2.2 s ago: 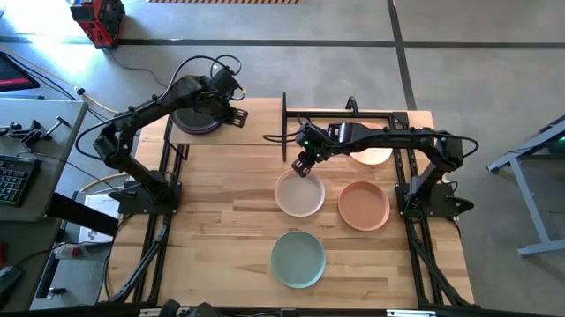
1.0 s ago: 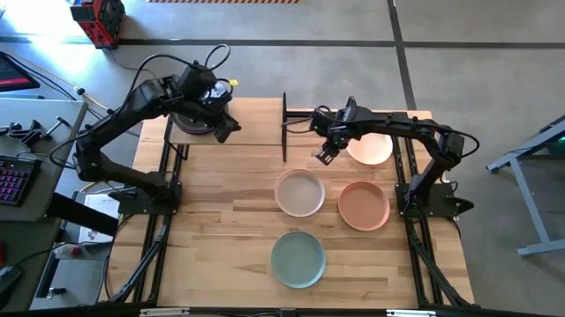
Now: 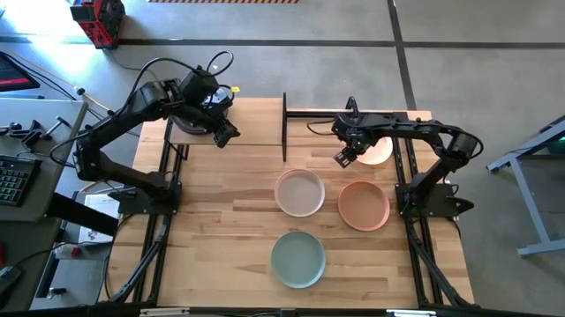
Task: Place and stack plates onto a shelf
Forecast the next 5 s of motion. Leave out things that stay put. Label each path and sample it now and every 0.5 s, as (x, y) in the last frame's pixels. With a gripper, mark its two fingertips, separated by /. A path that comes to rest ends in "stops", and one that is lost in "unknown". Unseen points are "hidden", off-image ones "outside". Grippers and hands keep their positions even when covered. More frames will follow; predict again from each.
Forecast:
cream plate: (370, 144) (370, 144) (369, 142) (365, 136) (351, 111) (336, 85) (302, 57) (265, 85) (250, 108) stops
robot's left gripper: (237, 130)/(239, 134) (236, 128)/(239, 132) (233, 122)/(237, 126) (233, 122)/(236, 126) (232, 123)/(235, 127) (228, 124)/(231, 127) (229, 117)/(232, 120) (232, 115)/(236, 117) stops
robot's right gripper: (350, 156)/(355, 152) (353, 161)/(358, 157) (355, 162)/(356, 161) (349, 152)/(349, 152) (339, 138)/(339, 138) (326, 105)/(326, 105) (304, 86)/(304, 86) (276, 109)/(276, 109) (265, 132)/(265, 132) stops

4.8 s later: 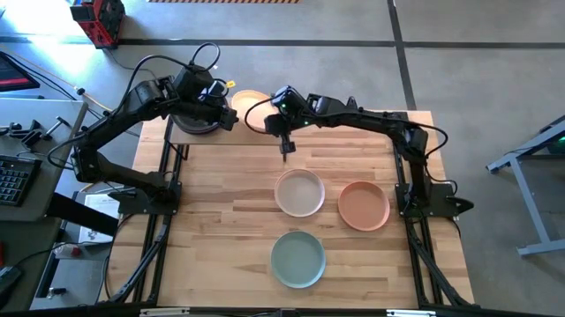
robot's left gripper: (234, 117)/(237, 119) (234, 117)/(237, 119) (234, 117)/(237, 119) (231, 121)/(235, 123) (246, 140)/(250, 142) (260, 166)/(265, 168) (273, 182)/(278, 184) (275, 190)/(279, 191) (275, 189)/(280, 190) (272, 187)/(276, 189) (271, 189)/(275, 190)
robot's right gripper: (267, 132)/(267, 132) (268, 134)/(268, 134) (268, 135)/(268, 132) (281, 136)/(281, 133) (308, 124)/(308, 120) (328, 97)/(328, 93) stops

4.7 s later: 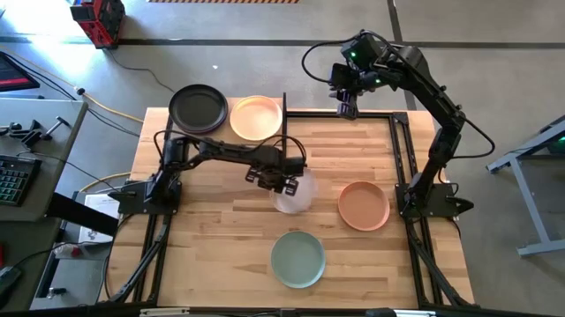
light grey plate: (293, 190) (293, 191) (293, 192) (293, 192) (293, 197) (291, 192) (281, 157) (266, 119) (256, 101) (254, 102) (255, 110)
robot's left gripper: (271, 188)/(275, 190) (271, 190)/(276, 191) (267, 185)/(271, 187) (268, 188)/(272, 189) (270, 189)/(270, 189) (270, 180)/(270, 180) (258, 148)/(258, 148) (235, 111)/(235, 111) (225, 99)/(225, 99) (230, 105)/(230, 105) (227, 113)/(228, 113)

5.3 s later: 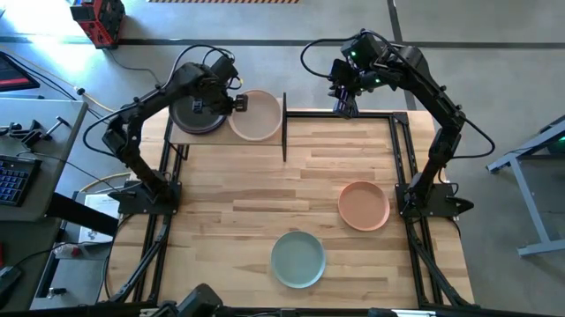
robot's left gripper: (229, 114)/(229, 114) (229, 114)/(230, 114) (230, 115)/(230, 115) (228, 115)/(232, 115) (233, 106)/(237, 106) (247, 124)/(250, 126) (249, 131)/(251, 134) (245, 128)/(247, 131) stops
robot's right gripper: (330, 95)/(331, 91) (330, 95)/(331, 91) (330, 95)/(331, 91) (330, 95)/(331, 91) (333, 109)/(334, 106) (317, 137)/(319, 134) (306, 158)/(308, 155) (309, 142)/(311, 139) (340, 165)/(343, 163) (344, 200)/(348, 197) (340, 212)/(347, 209)

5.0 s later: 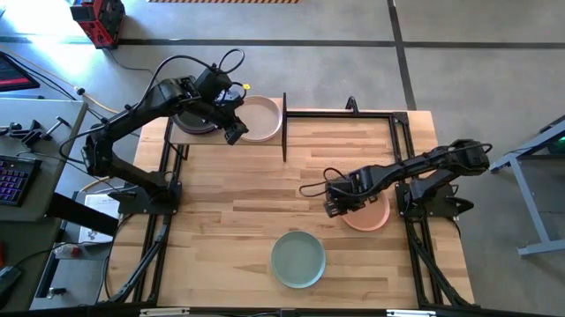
salmon pink plate: (364, 206) (364, 206) (365, 205) (363, 198) (358, 176) (343, 131) (316, 84) (293, 76) (273, 88) (253, 101) (253, 109)
robot's left gripper: (246, 127)/(247, 130) (246, 127)/(247, 130) (245, 127)/(247, 130) (244, 124)/(246, 127) (244, 124)/(246, 128) (241, 119)/(244, 122) (239, 117)/(242, 118) (239, 117)/(242, 118) (241, 119)/(244, 120) (248, 112)/(251, 113) (250, 99)/(252, 100)
robot's right gripper: (340, 212)/(347, 209) (339, 214)/(346, 211) (341, 216)/(346, 213) (343, 212)/(343, 212) (342, 187)/(342, 187) (336, 152)/(336, 152) (313, 107)/(313, 107) (293, 86)/(293, 86) (272, 103)/(272, 103) (267, 121)/(267, 121) (271, 130)/(271, 130)

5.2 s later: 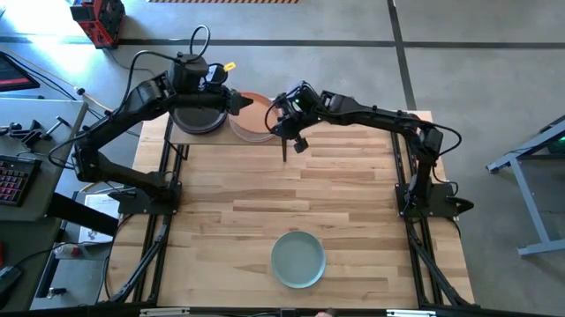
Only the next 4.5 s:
robot's left gripper: (250, 99)/(252, 100) (250, 99)/(252, 100) (250, 99)/(252, 100) (250, 100)/(252, 100) (240, 119)/(243, 120) (255, 149)/(257, 152) (267, 179)/(270, 182) (274, 210)/(276, 213) (282, 218)/(285, 221) (286, 227)/(288, 230)
robot's right gripper: (272, 132)/(272, 132) (274, 134)/(274, 134) (274, 135)/(273, 134) (273, 130)/(271, 127) (283, 128)/(283, 125) (304, 120)/(305, 116) (326, 125)/(327, 121) (332, 132)/(333, 128) stops

